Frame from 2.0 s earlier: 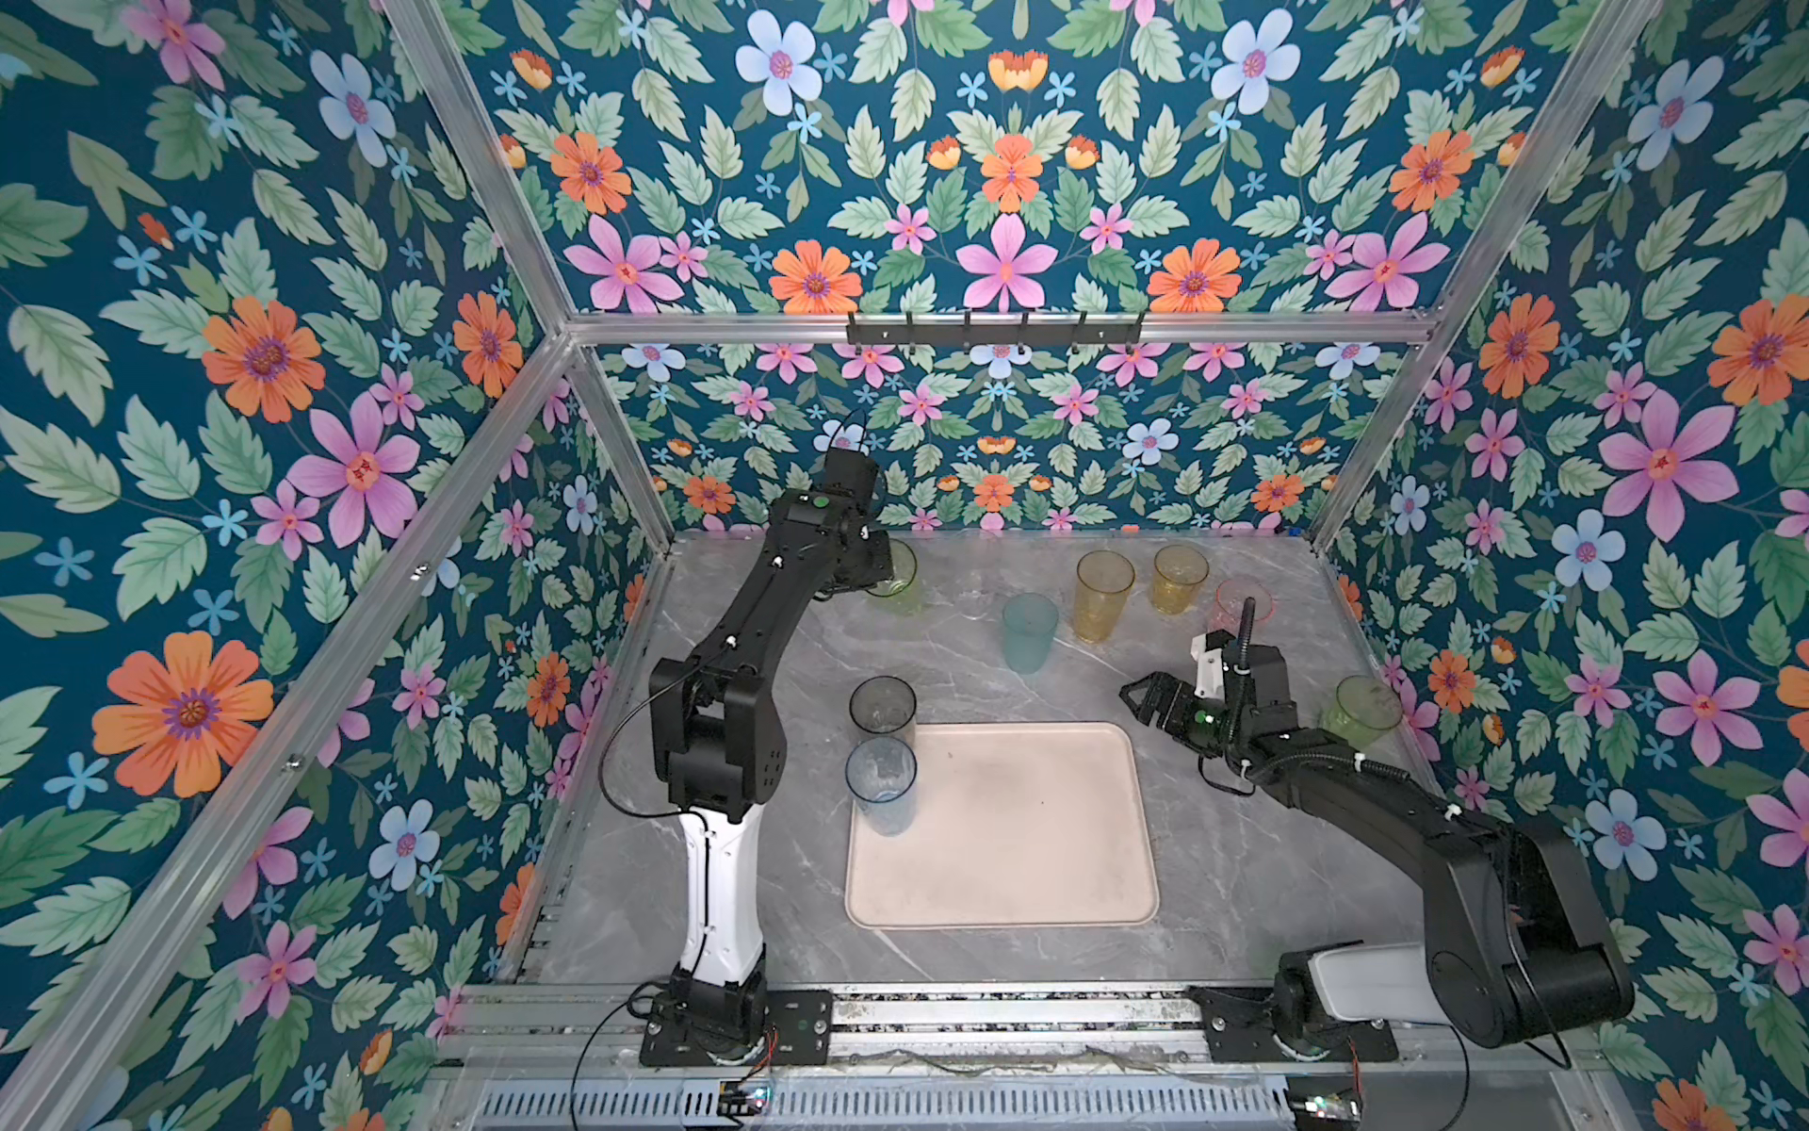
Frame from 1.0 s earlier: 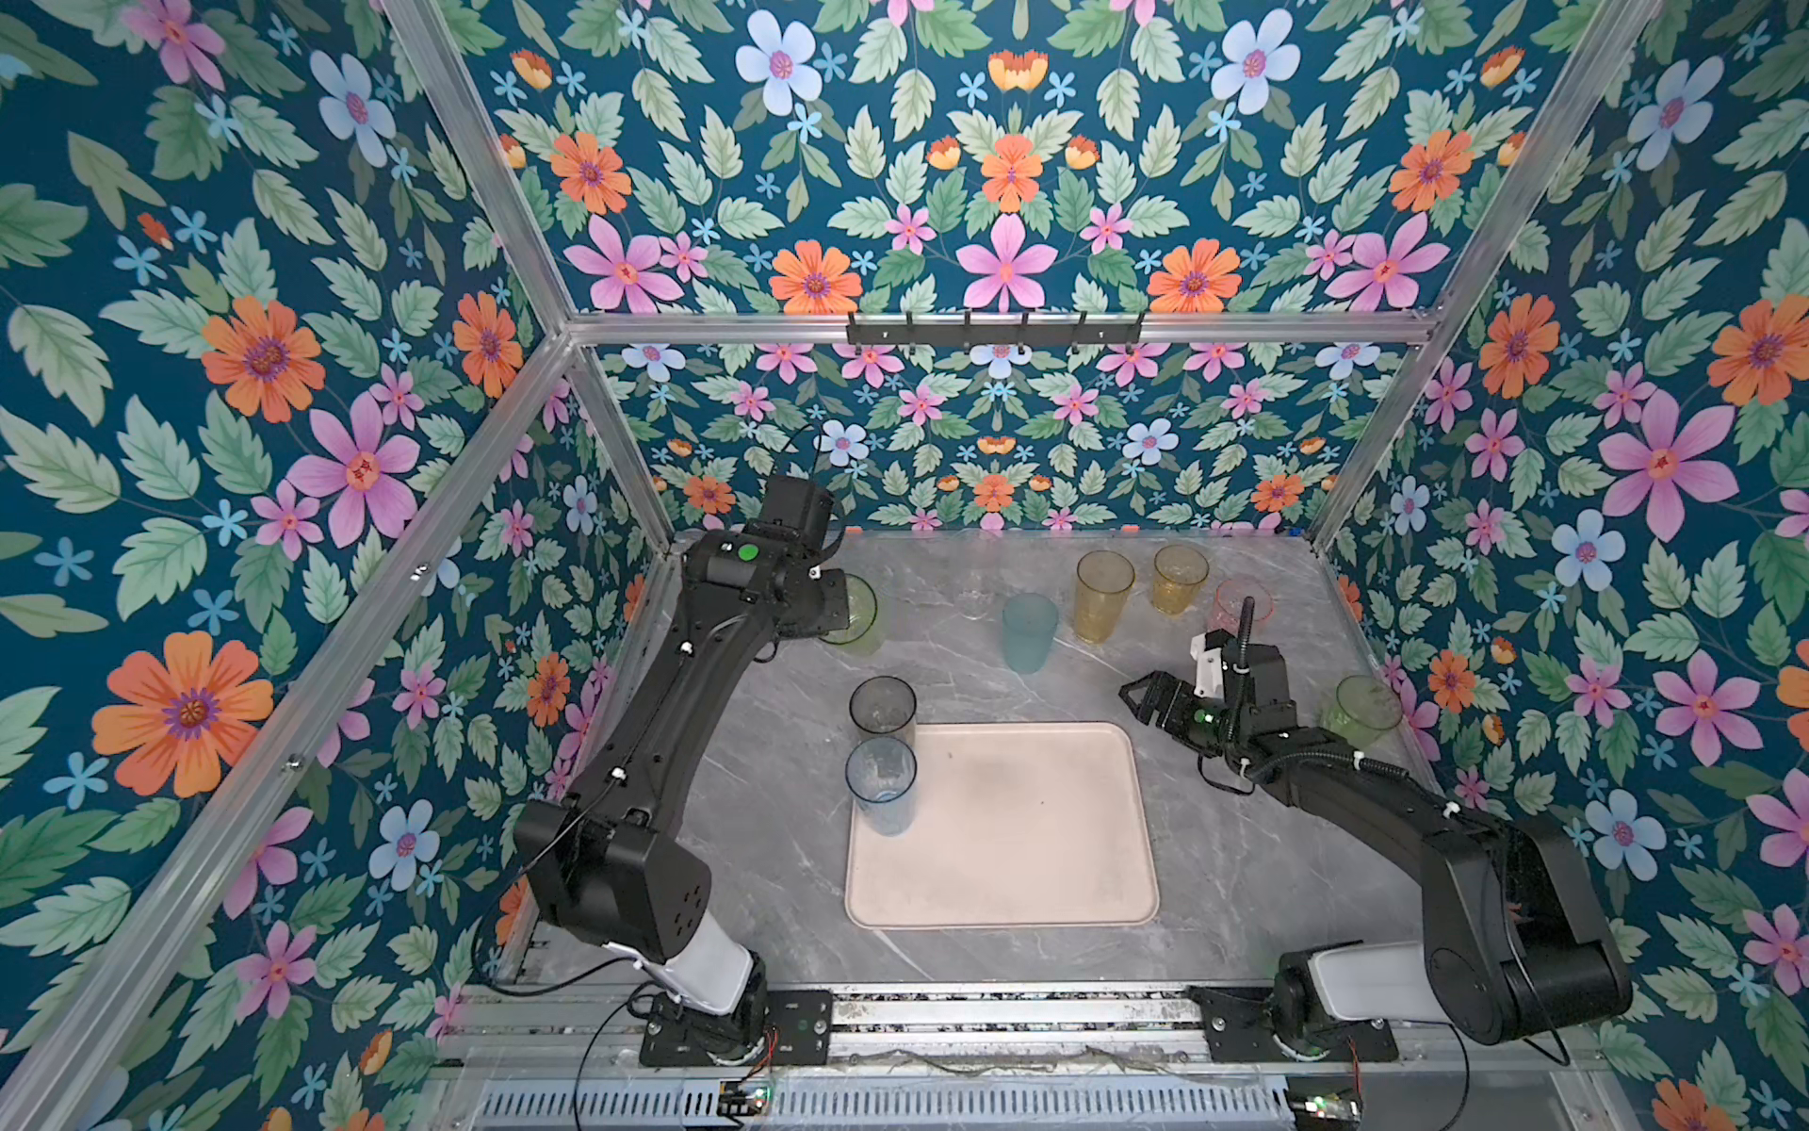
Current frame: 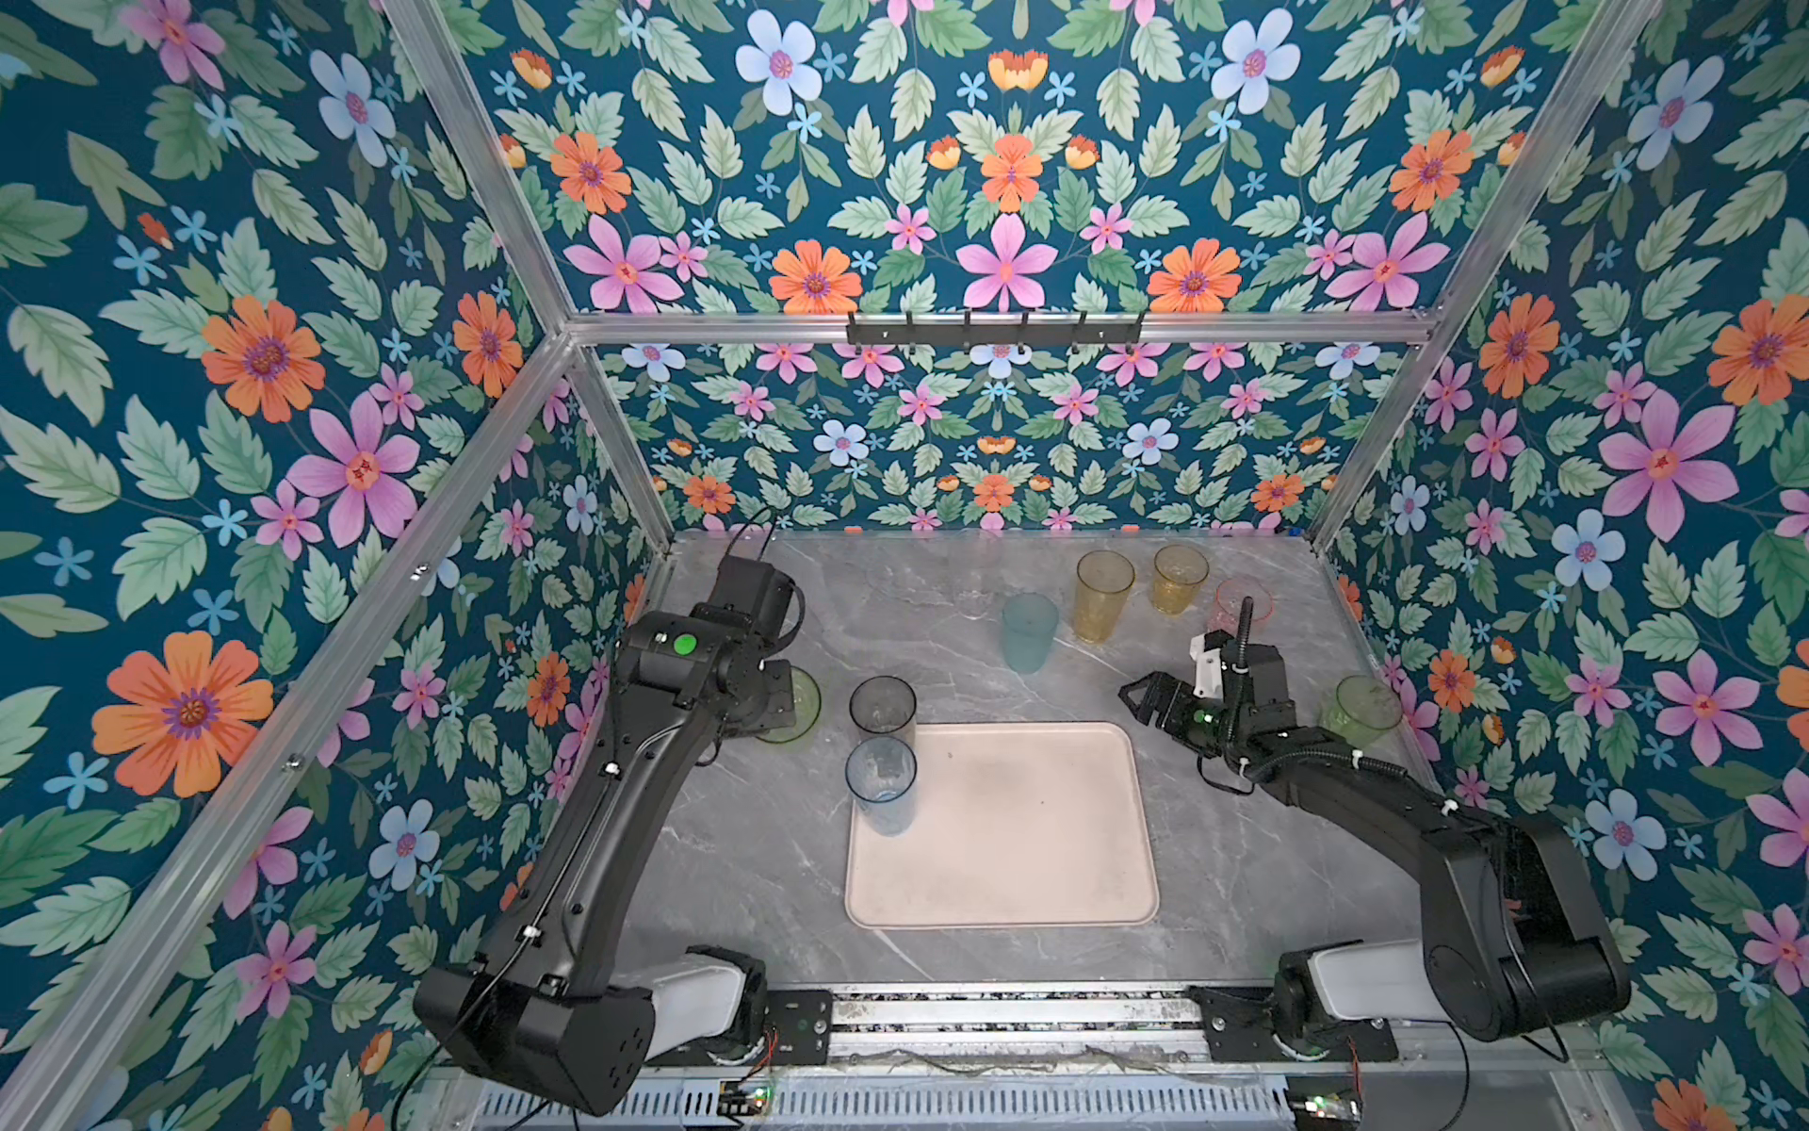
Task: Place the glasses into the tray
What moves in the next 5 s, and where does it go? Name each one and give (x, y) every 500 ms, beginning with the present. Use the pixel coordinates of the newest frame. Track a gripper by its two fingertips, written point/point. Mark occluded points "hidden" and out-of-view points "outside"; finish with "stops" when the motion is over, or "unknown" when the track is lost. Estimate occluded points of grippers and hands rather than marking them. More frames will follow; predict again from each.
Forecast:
green glass: (789, 704) (785, 779) (798, 823) (816, 844) (847, 855) (865, 857) stops
left gripper: (763, 704)/(774, 704) (758, 779)/(769, 779) (771, 821)/(782, 822) (790, 839)/(802, 842) (817, 845)/(828, 848) (836, 845)/(847, 848) (844, 845)/(855, 848) (848, 845)/(861, 849) (847, 843)/(868, 849) (842, 826)/(870, 831) (831, 779)/(859, 784)

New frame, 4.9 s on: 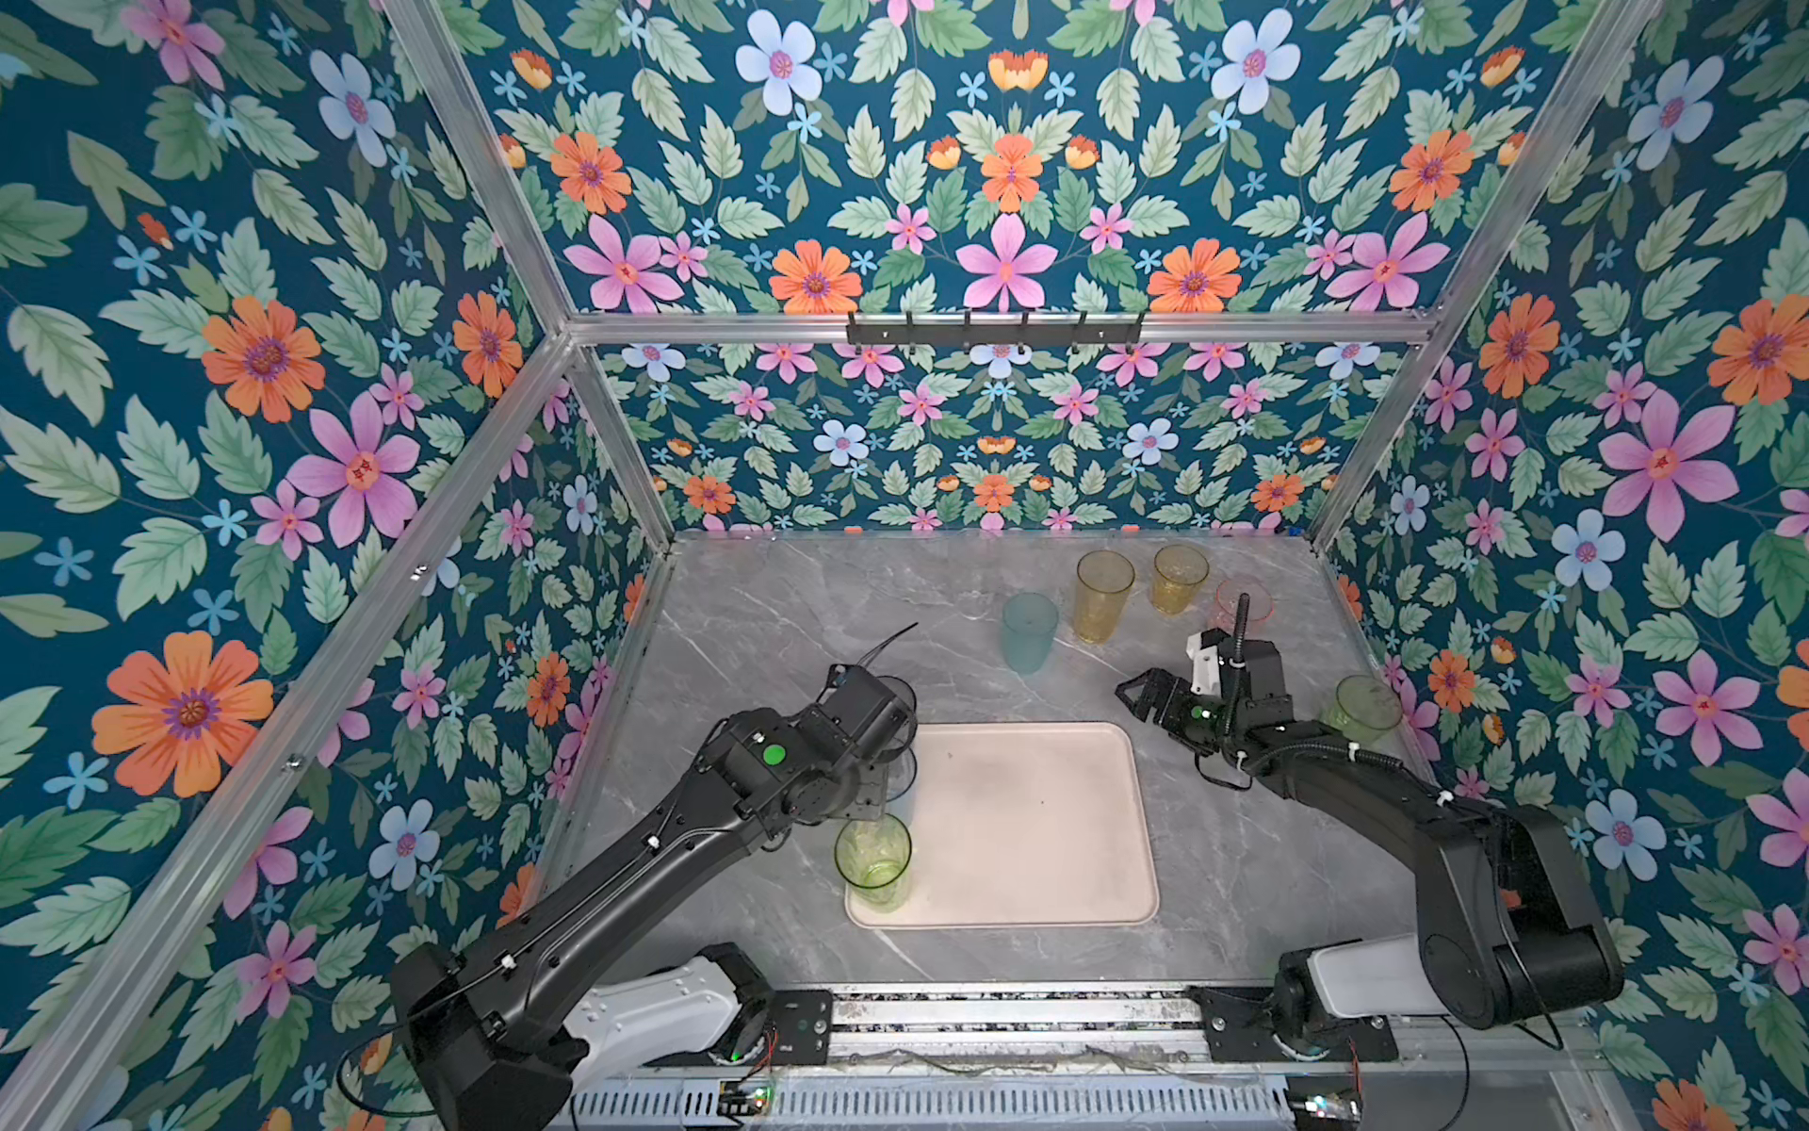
left gripper: (840, 792)/(868, 797) (797, 729)/(825, 732) (791, 701)/(820, 698) (789, 712)/(817, 709) stops
right gripper: (1117, 690)/(1139, 715) (1125, 679)/(1148, 710) (1131, 622)/(1153, 653) (1063, 601)/(1086, 622) (994, 581)/(1020, 591) (978, 570)/(1004, 577) (975, 560)/(1001, 567) (972, 551)/(998, 557) (977, 556)/(1002, 562) stops

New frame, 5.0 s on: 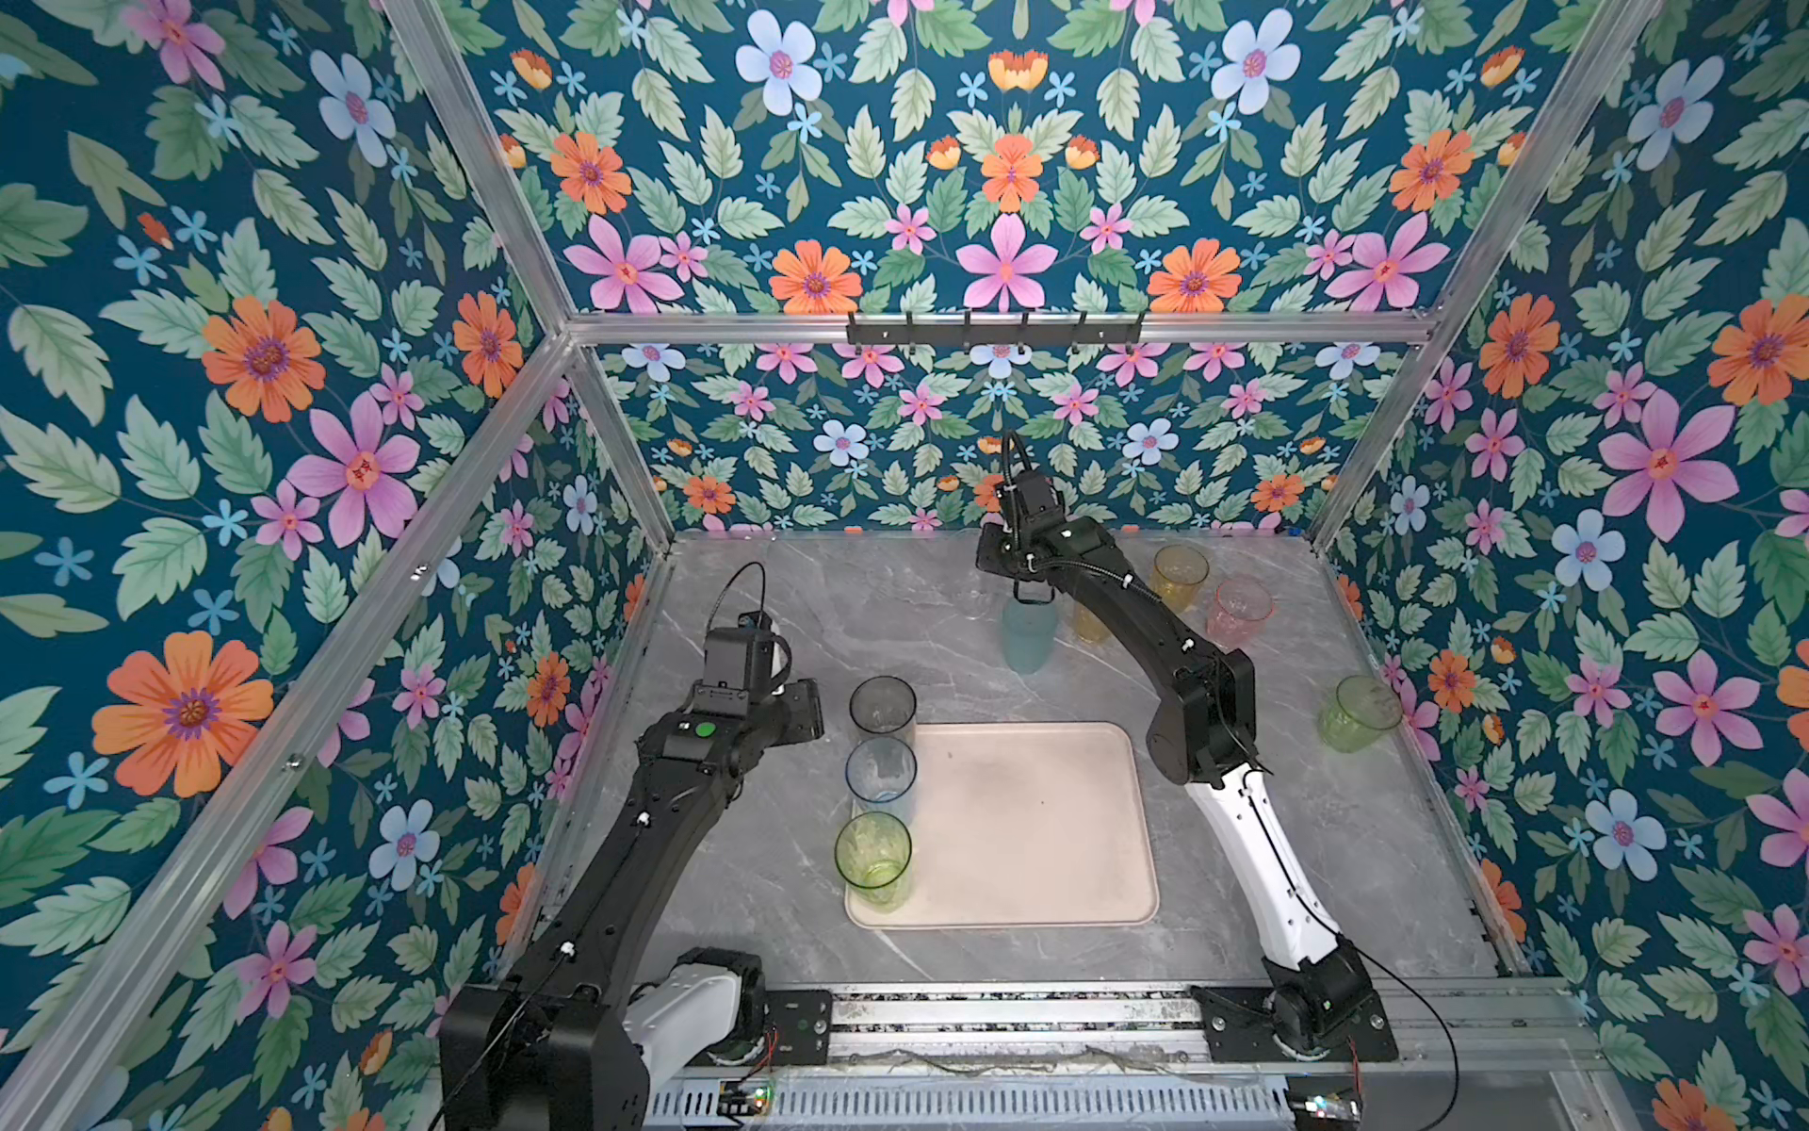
clear glass: (975, 588) (969, 588) (964, 585) (956, 579) (954, 579) (974, 602) (988, 643) (991, 686) (990, 710) stops
right gripper: (984, 568)/(1001, 571) (984, 571)/(995, 574) (984, 568)/(992, 571) (985, 563)/(994, 566) (989, 565)/(997, 568) (1000, 592)/(1008, 595) (1008, 633)/(1016, 636) (1011, 677)/(1019, 680) (1009, 704)/(1018, 707) stops

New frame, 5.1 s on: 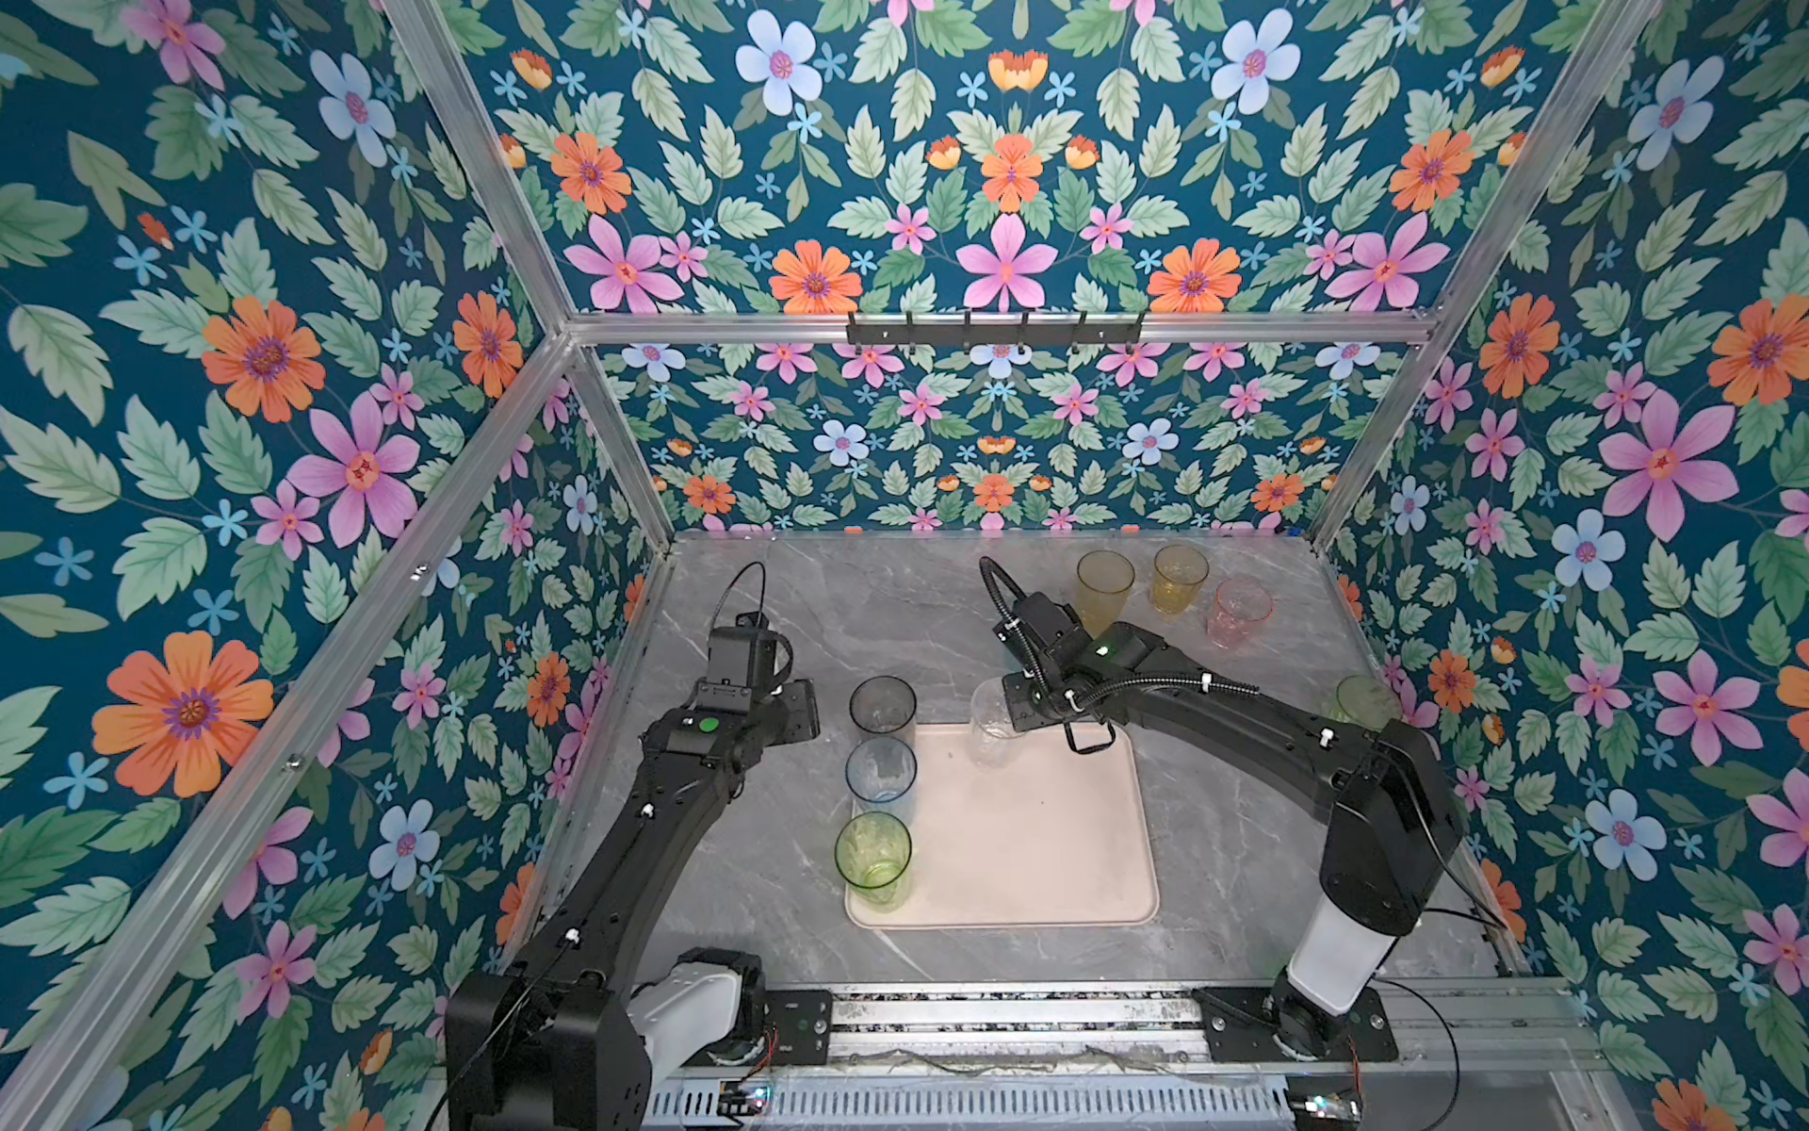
right gripper: (1015, 710)/(1023, 713) (1010, 710)/(1027, 713) (1009, 705)/(1031, 707) (1010, 694)/(1035, 696) (1013, 668)/(1039, 671) (1025, 632)/(1050, 635) (1032, 611)/(1057, 614) stops

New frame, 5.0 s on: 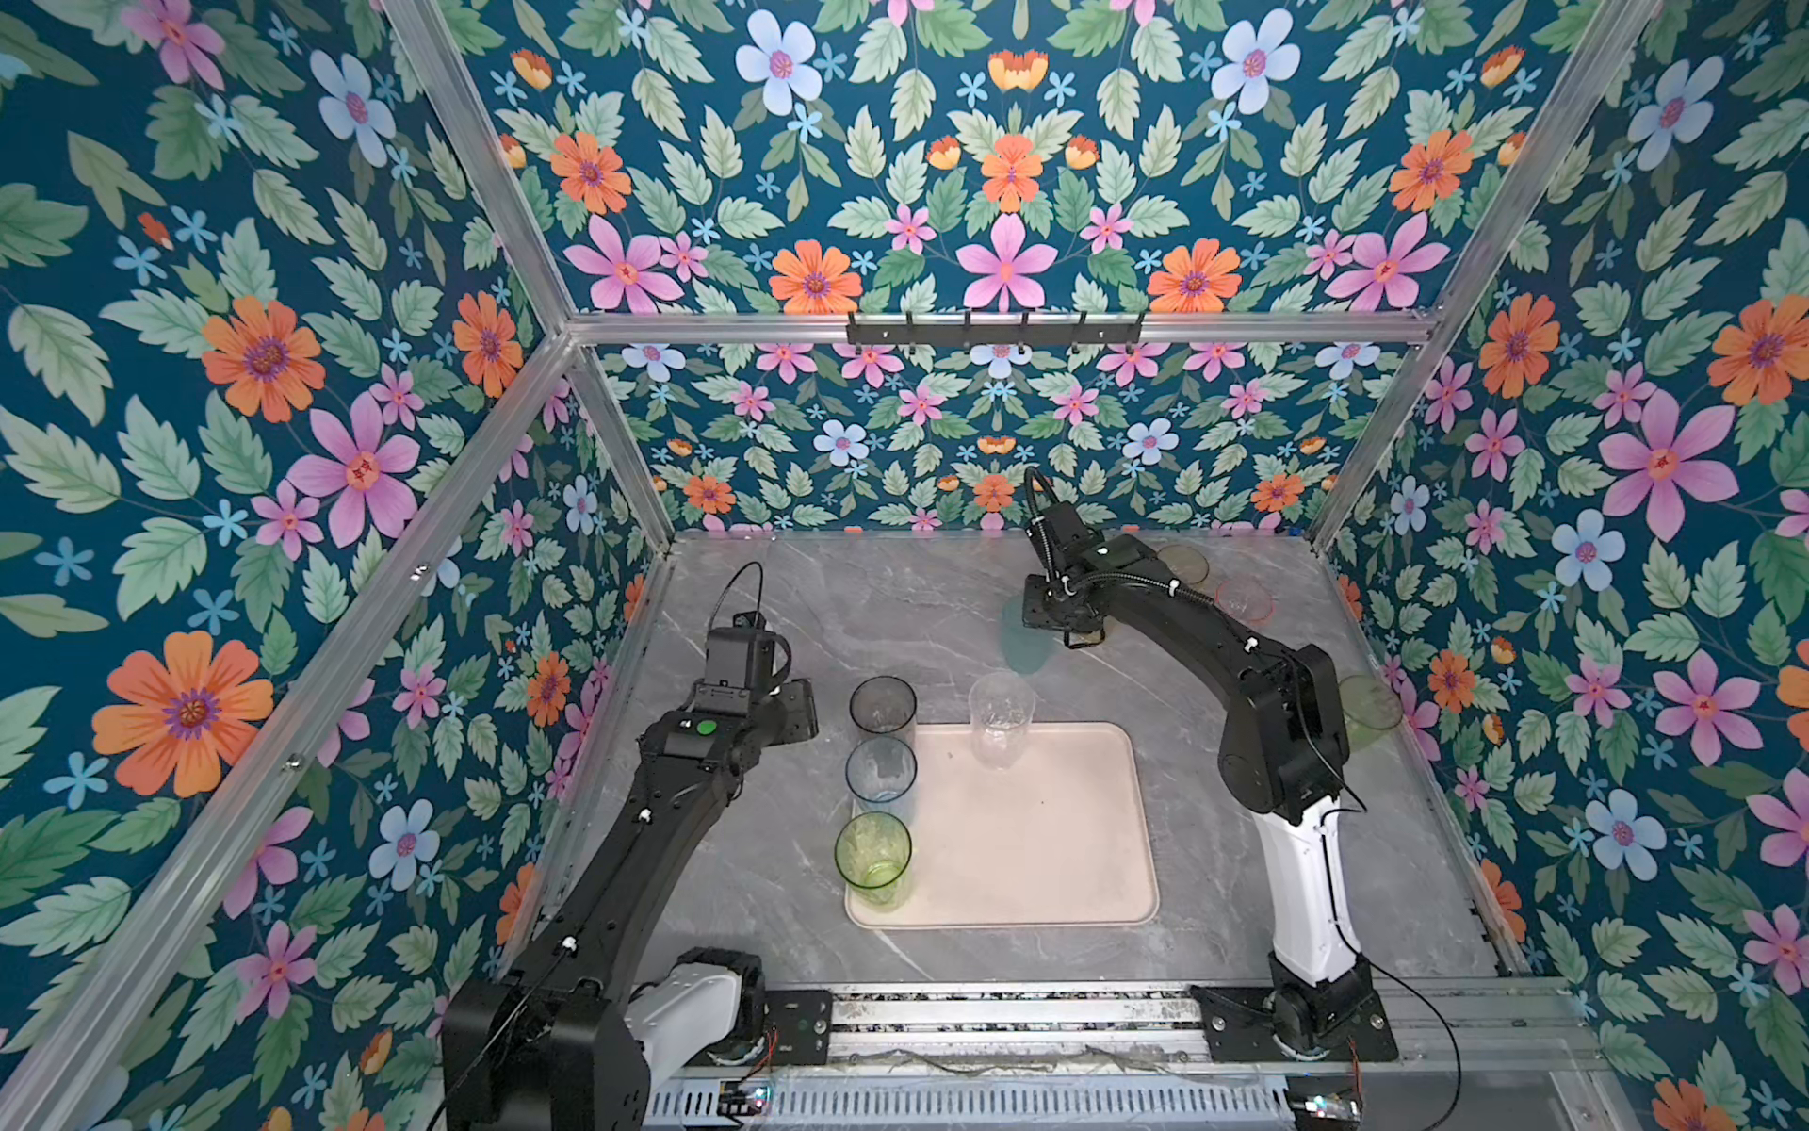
teal glass: (1026, 631) (1026, 631) (1026, 631) (1031, 626) (1043, 626) (1085, 646) (1092, 689) (1081, 742) (1053, 782) (1025, 797) (1008, 800)
right gripper: (1029, 616)/(1054, 619) (1032, 619)/(1052, 622) (1035, 622)/(1046, 625) (1044, 620)/(1054, 623) (1059, 623)/(1067, 626) (1094, 643)/(1103, 646) (1106, 684)/(1114, 686) (1095, 737)/(1104, 739) (1066, 776)/(1074, 778) (1035, 790)/(1044, 790) (1016, 792)/(1025, 792)

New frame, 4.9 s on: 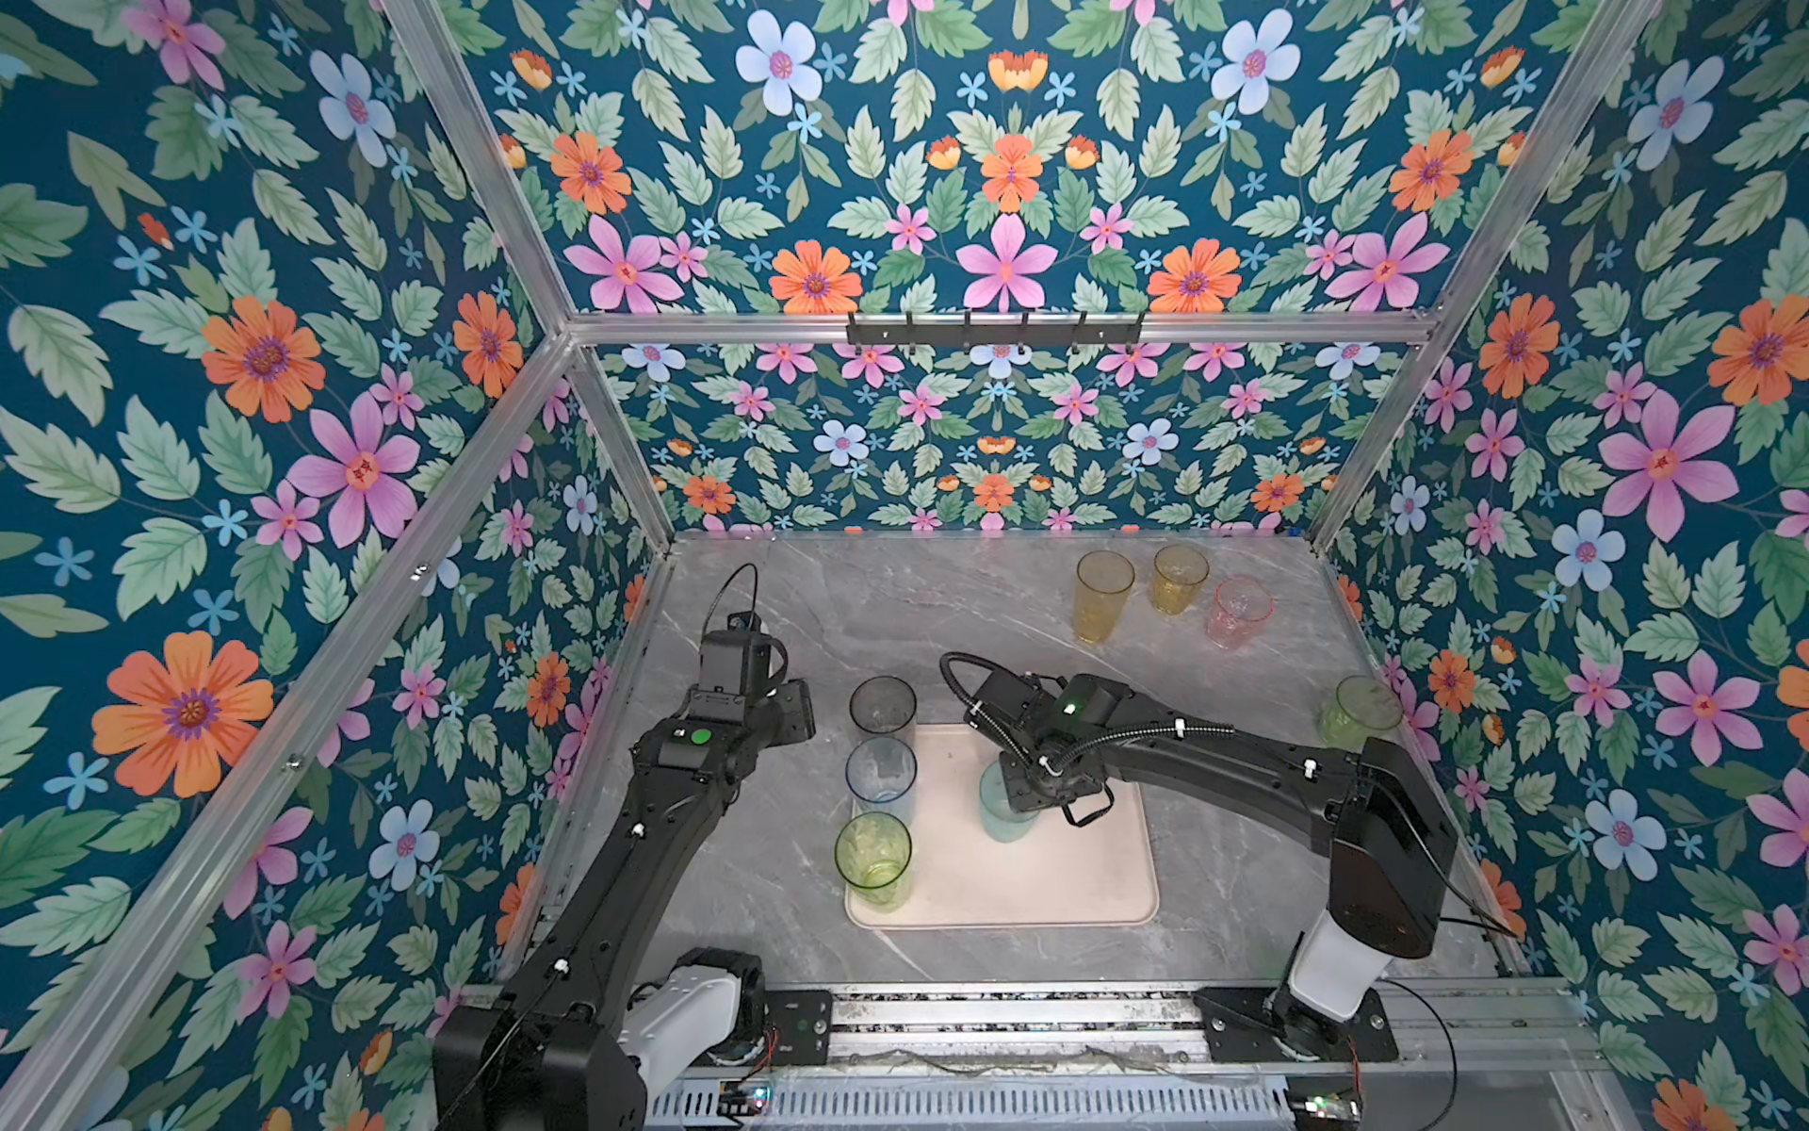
right gripper: (1018, 792)/(1026, 792) (1012, 792)/(1020, 792) (1006, 789)/(1026, 789) (1010, 781)/(1034, 781) (1026, 763)/(1052, 763) (1080, 681)/(1106, 683) (1114, 615)/(1139, 620) (1113, 584)/(1138, 590) stops

